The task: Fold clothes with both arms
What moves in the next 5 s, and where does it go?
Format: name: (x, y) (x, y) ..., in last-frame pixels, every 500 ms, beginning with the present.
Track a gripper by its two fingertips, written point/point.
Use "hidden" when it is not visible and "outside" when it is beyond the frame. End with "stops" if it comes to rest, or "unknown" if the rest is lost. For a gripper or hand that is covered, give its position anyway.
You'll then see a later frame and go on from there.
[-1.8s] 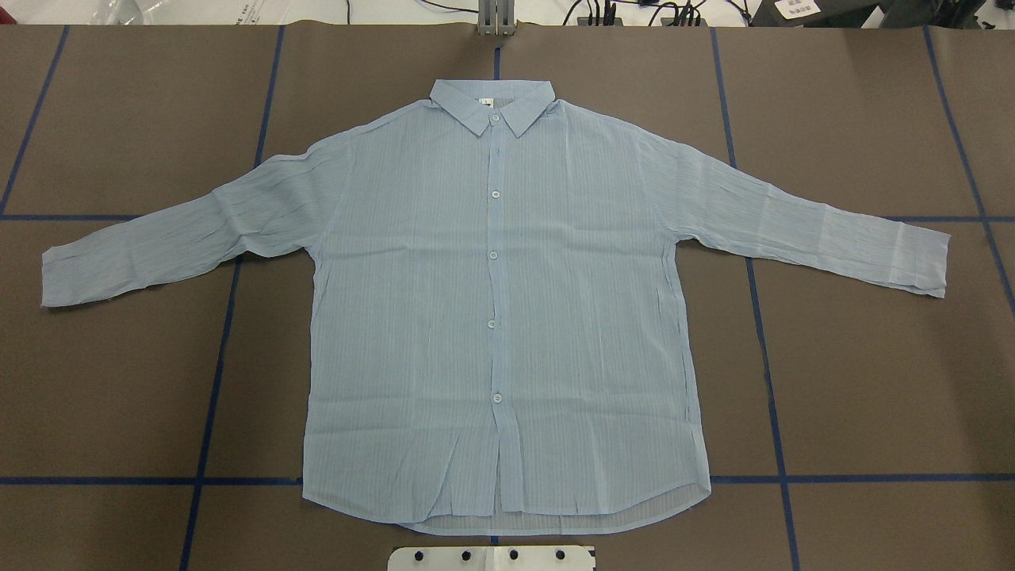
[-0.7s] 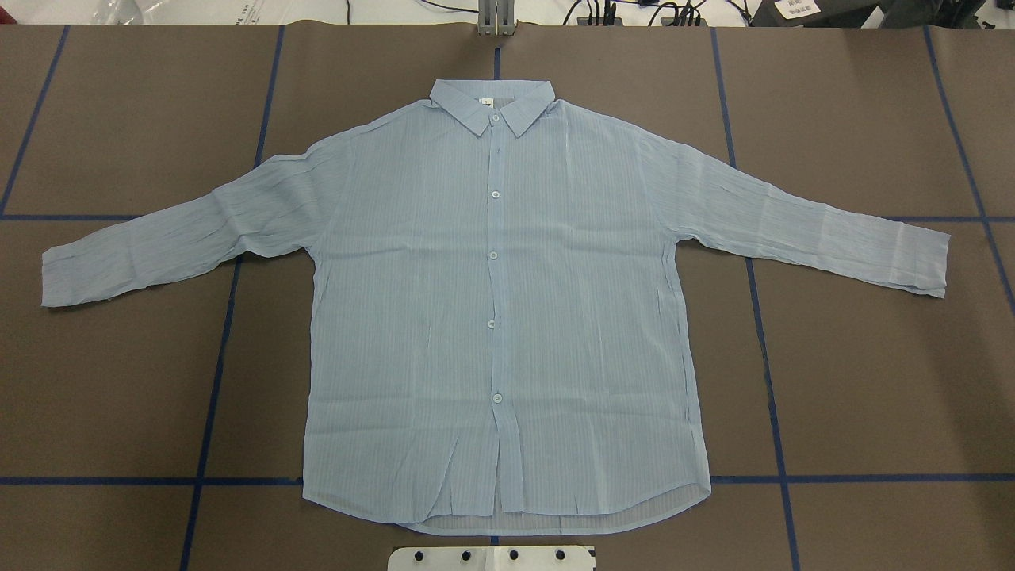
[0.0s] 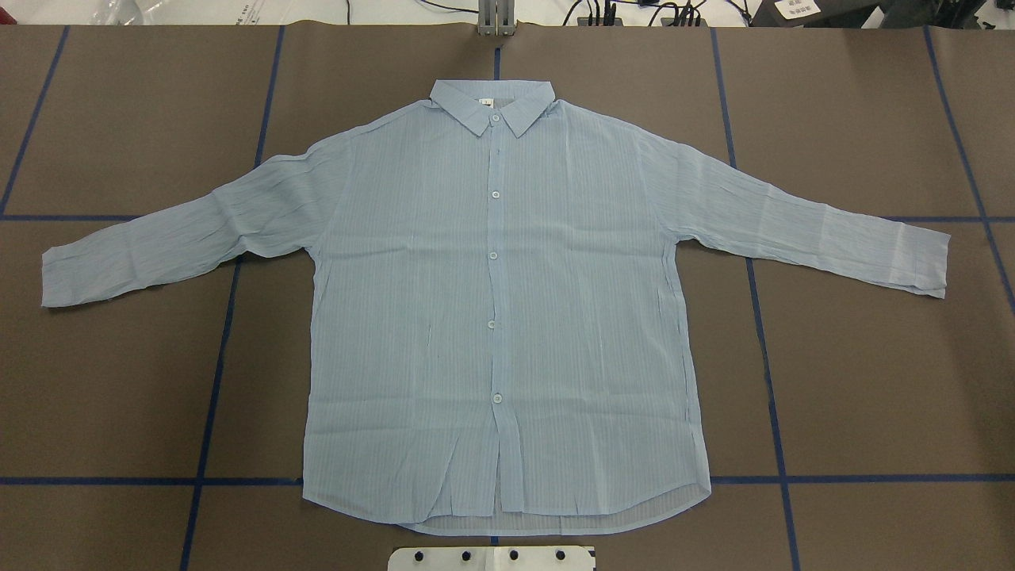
light blue button-up shirt: (498, 308) (498, 308) (498, 308) (498, 308) (498, 308) (498, 308) (498, 307) (496, 305) (486, 305) (478, 307) (472, 310)
robot's right gripper: outside outside (973, 216)/outside (928, 223)/(968, 218) (922, 231)/(955, 226) (922, 234)/(945, 231) (924, 226)/(924, 226) (888, 176)/(888, 176) (821, 110)/(821, 110) (647, 98)/(647, 98) (529, 107)/(529, 107)

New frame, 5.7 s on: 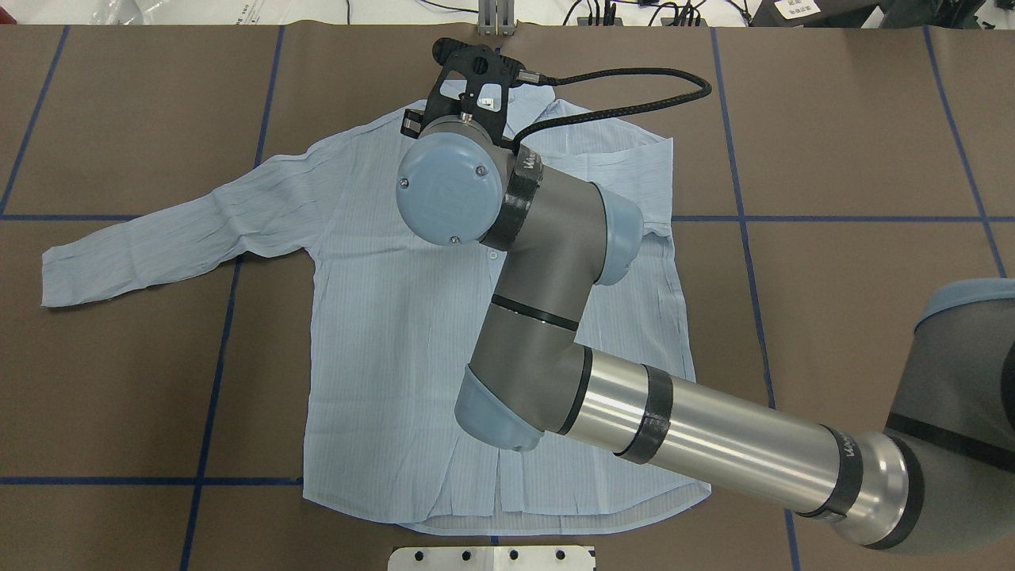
robot's left gripper: outside outside outside outside outside outside outside/(8, 257) outside/(45, 271) (32, 279)/(75, 289) (50, 290)/(86, 300) (29, 305)/(61, 314)
robot's right gripper: (457, 128)/(457, 128) (408, 129)/(411, 129) (347, 91)/(407, 111) (424, 65)/(490, 84) (604, 88)/(670, 89) (765, 139)/(823, 130) (810, 165)/(866, 155) stops

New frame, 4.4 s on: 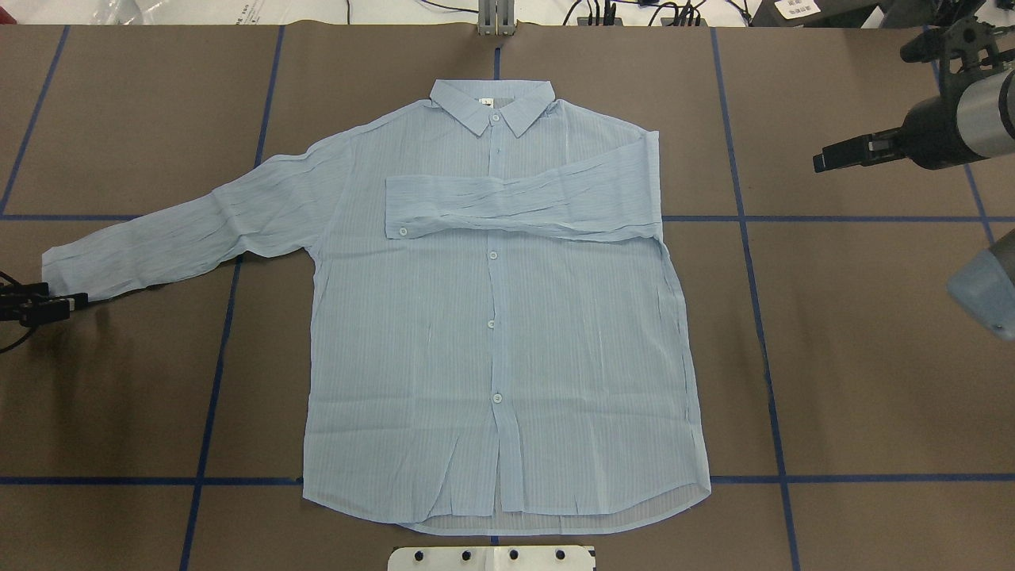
light blue button-up shirt: (463, 314) (463, 315) (463, 316) (463, 316) (463, 316) (464, 314) (466, 314) (474, 314) (487, 316) (496, 319) (501, 322)
robot's left gripper: (48, 289)/(85, 299) (31, 304)/(64, 313) (27, 305)/(59, 314) (38, 304)/(69, 314) (43, 311)/(71, 320) (59, 313)/(66, 316) (72, 307)/(72, 307) (130, 254)/(130, 254) (292, 187)/(292, 187) (455, 170)/(455, 170) (520, 174)/(520, 174)

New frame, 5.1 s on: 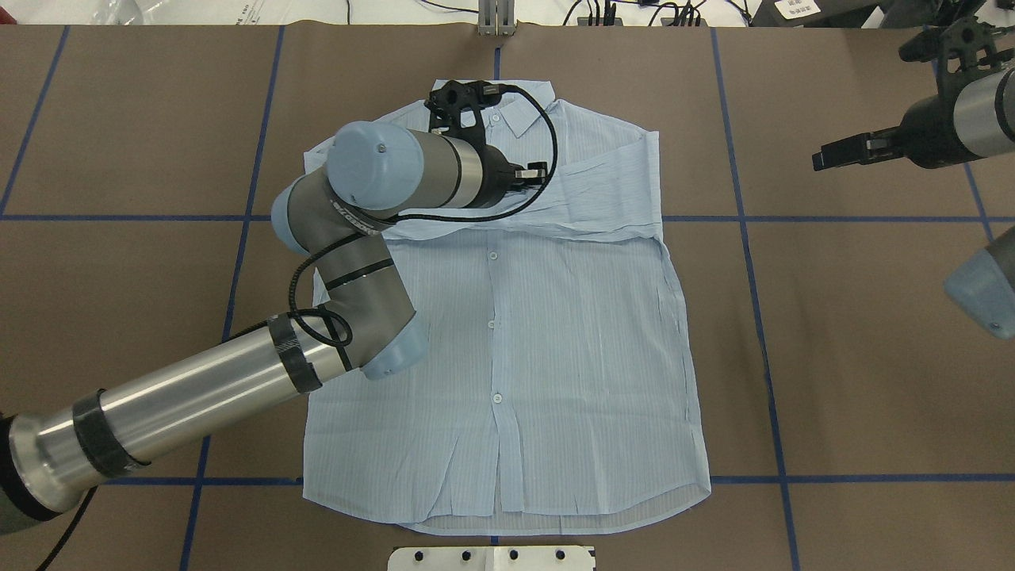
robot's left gripper: (534, 181)/(534, 181) (574, 215)/(585, 214) (535, 222)/(588, 224) (417, 234)/(474, 248) (318, 281)/(377, 294) (280, 383)/(340, 391) (282, 465)/(340, 465) (300, 479)/(317, 477) (298, 482)/(314, 481) (307, 485)/(323, 484) (315, 485)/(322, 484)
robot's right gripper: (815, 163)/(871, 154) (814, 162)/(871, 154) (808, 159)/(865, 154) (739, 190)/(797, 195) (665, 302)/(726, 310) (656, 390)/(721, 400) (657, 398)/(722, 408) stops

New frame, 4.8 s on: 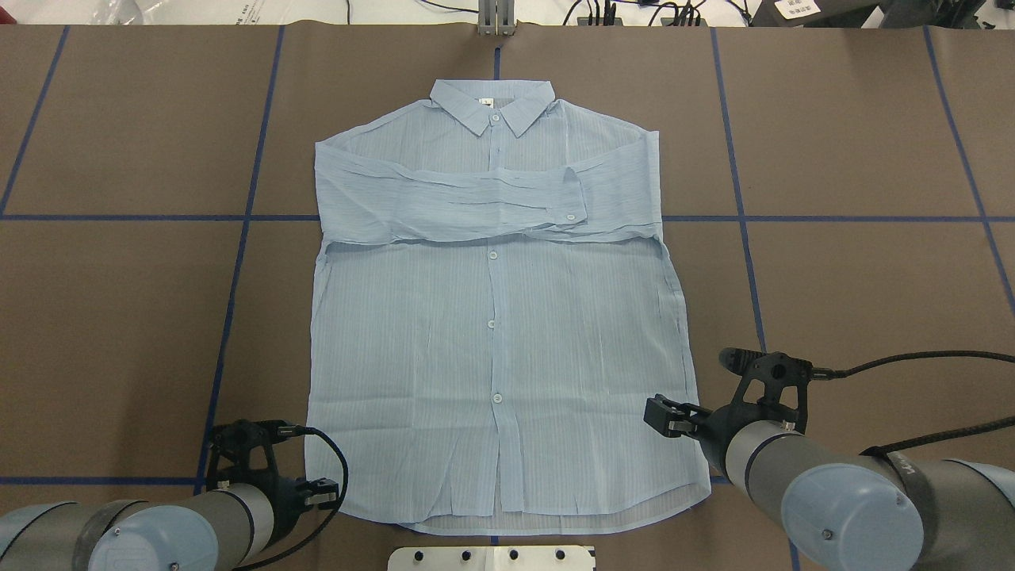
light blue button-up shirt: (501, 324) (501, 324) (502, 323) (503, 322) (503, 322) (503, 322) (503, 322) (503, 322) (503, 322) (507, 328) (516, 346)
robot's left gripper: (311, 485)/(325, 484) (324, 480)/(324, 480) (335, 464)/(335, 464) (339, 460)/(339, 460) (338, 453)/(339, 453) (337, 450)/(338, 450) (337, 450)/(337, 450) (337, 450)/(337, 450) (338, 450)/(338, 450) (343, 451)/(344, 451) (338, 485)/(339, 485)
robot's right gripper: (657, 402)/(722, 412) (656, 406)/(720, 416) (650, 426)/(713, 435) (673, 445)/(723, 454) (699, 465)/(732, 470) (705, 478)/(726, 481) (700, 481)/(719, 483) (694, 482)/(711, 484) (701, 479)/(701, 479) (699, 477)/(699, 477) (742, 505)/(742, 505)

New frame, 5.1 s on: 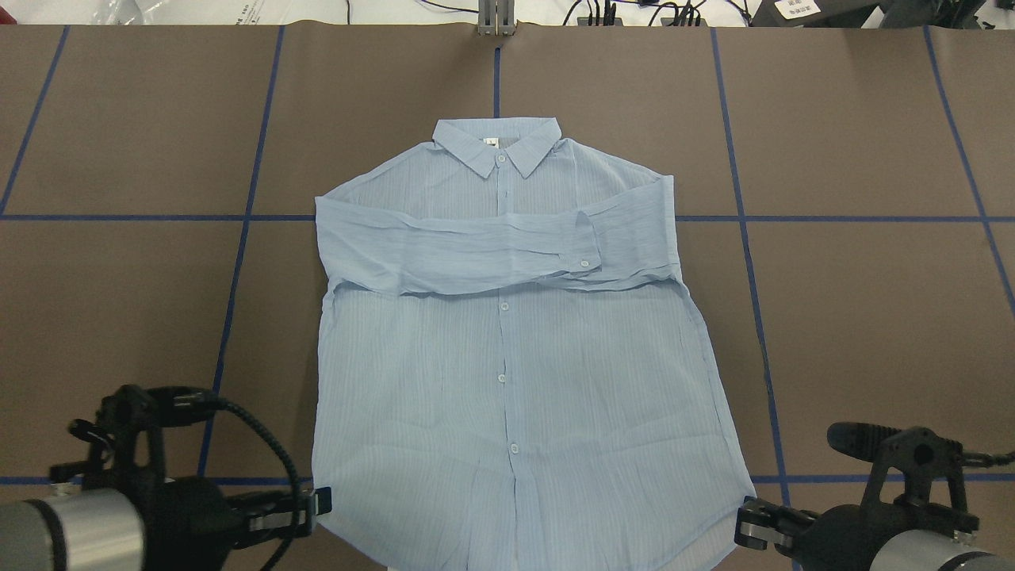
light blue button-up shirt: (517, 373) (506, 355) (503, 302) (508, 289) (508, 283) (503, 276) stops
robot's left gripper: (322, 498)/(323, 498) (321, 401)/(322, 401) (330, 286)/(331, 286) (340, 242)/(341, 242) (343, 222)/(343, 222) (332, 201)/(332, 201) (323, 189)/(325, 189) (308, 201)/(347, 209) (285, 270)/(338, 279) (300, 346)/(351, 350) (320, 357)/(350, 359)
robot's right gripper: (748, 505)/(748, 505) (734, 424)/(734, 424) (711, 272)/(712, 272) (670, 188)/(671, 188) (675, 174)/(675, 174) (657, 171)/(657, 171) (658, 170)/(659, 170) (639, 162)/(675, 171) (631, 159)/(687, 173) stops

